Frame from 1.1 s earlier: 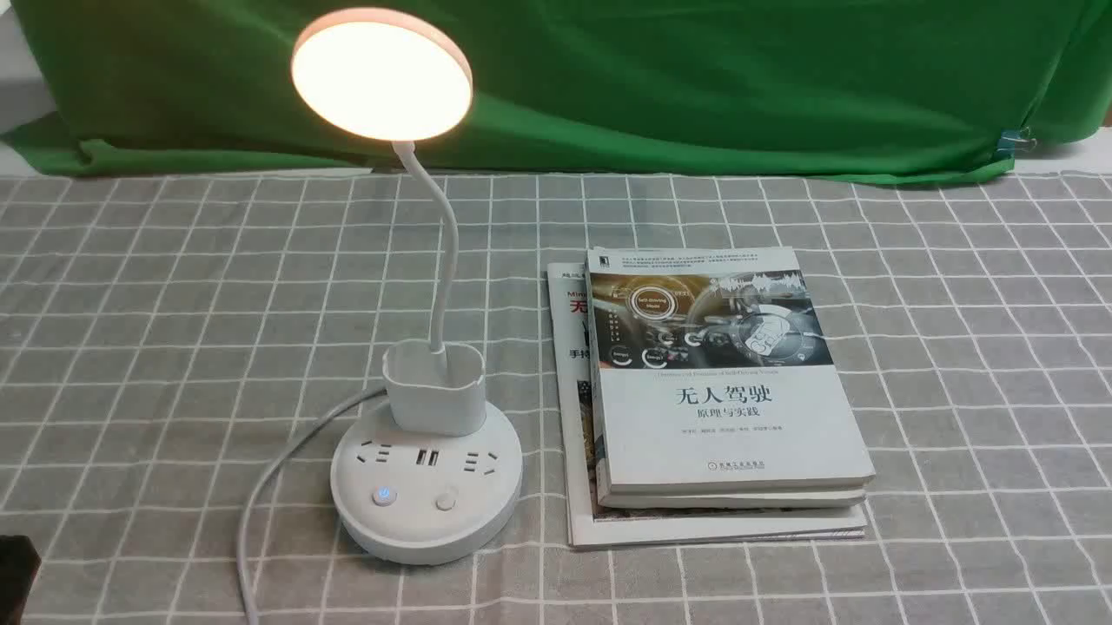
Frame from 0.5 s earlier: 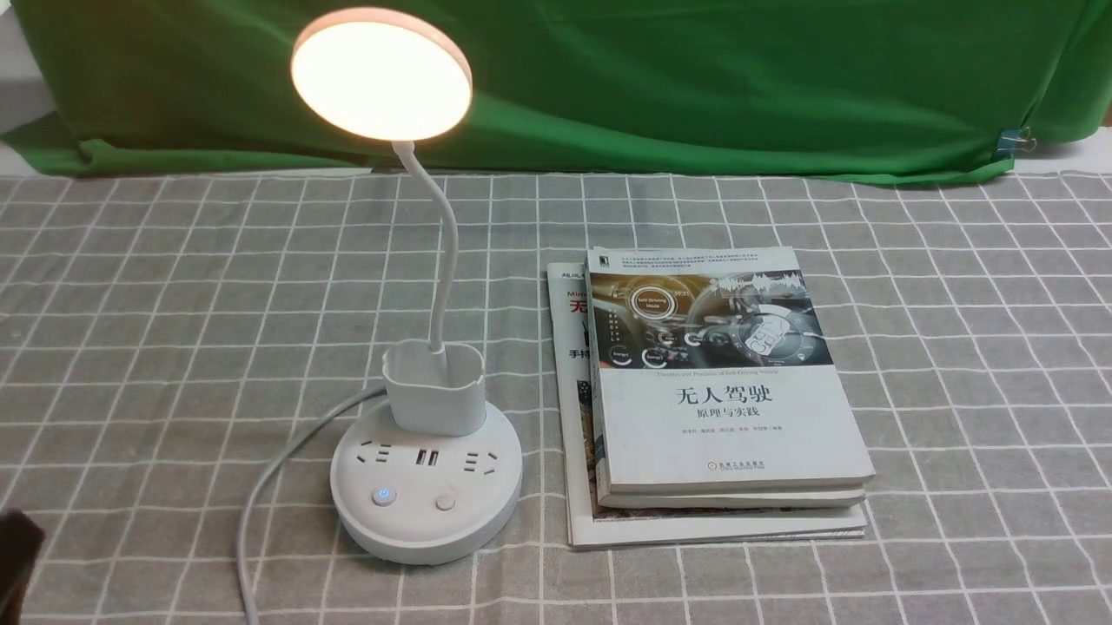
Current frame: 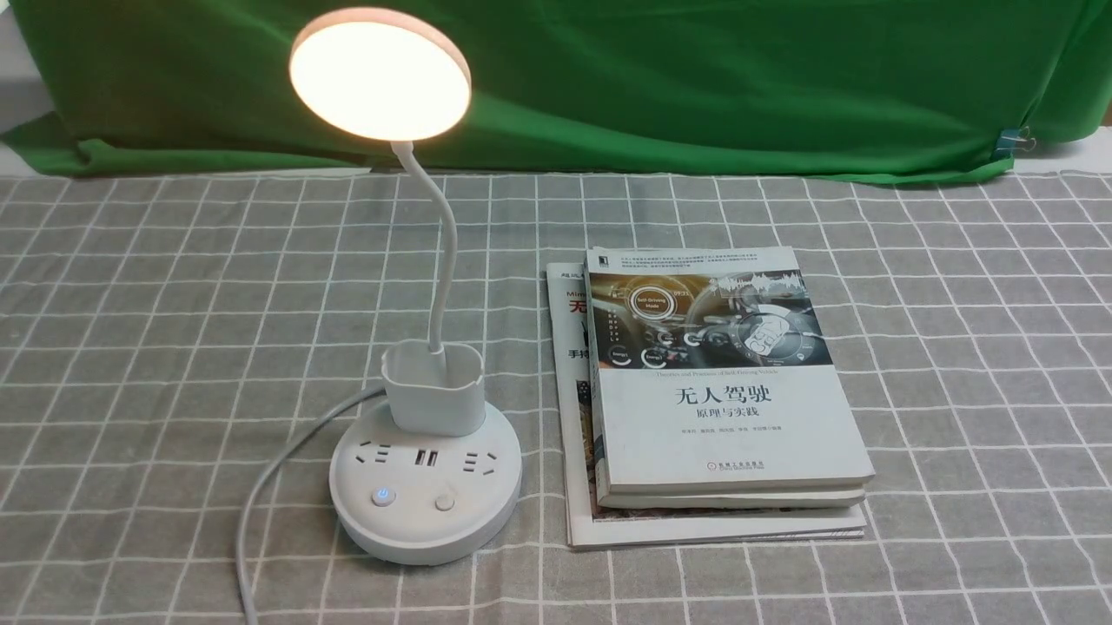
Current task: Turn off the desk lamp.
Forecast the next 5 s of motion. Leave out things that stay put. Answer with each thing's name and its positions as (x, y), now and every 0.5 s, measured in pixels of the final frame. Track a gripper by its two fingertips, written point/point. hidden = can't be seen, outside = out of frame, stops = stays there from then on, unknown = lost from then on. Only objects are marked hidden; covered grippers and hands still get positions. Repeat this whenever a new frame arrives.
robot's left gripper: outside (90, 503)/(90, 503) (330, 532)/(330, 532) (458, 517)/(458, 518) (462, 499)/(462, 499) (453, 508)/(454, 508) (458, 474)/(458, 474) (458, 502)/(458, 502) (460, 473)/(460, 473) (465, 469)/(466, 469) (464, 506)/(464, 506)

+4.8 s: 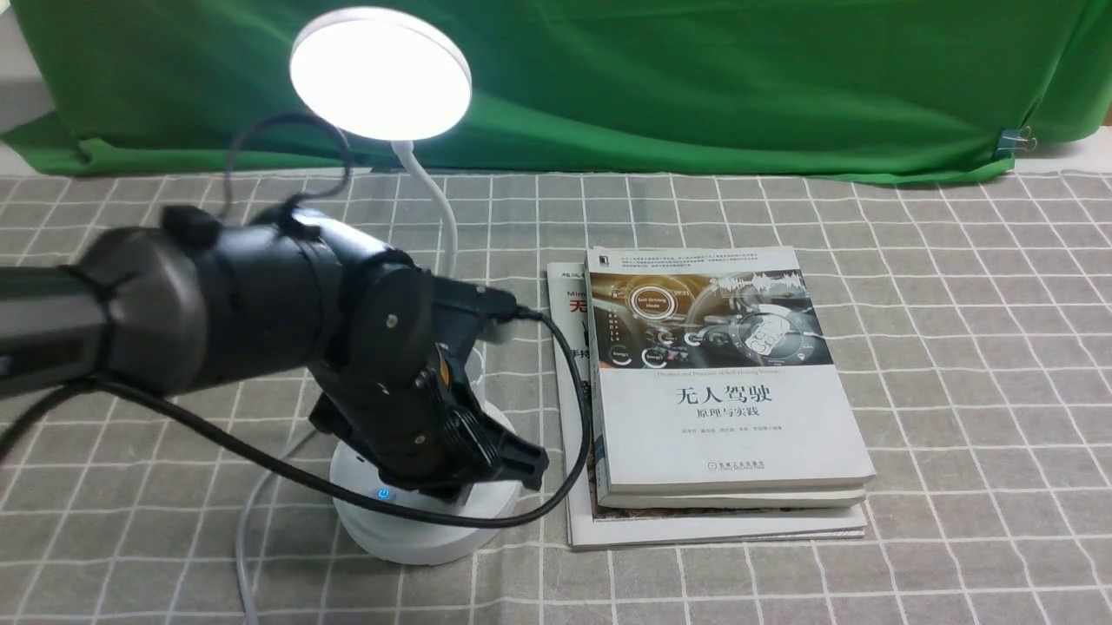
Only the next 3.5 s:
robot's left gripper: (464, 497)/(464, 497) (456, 504)/(456, 504) (456, 497)/(456, 497) (450, 474)/(450, 474) (383, 507)/(384, 507) (292, 538)/(292, 538) (180, 489)/(180, 489) outside

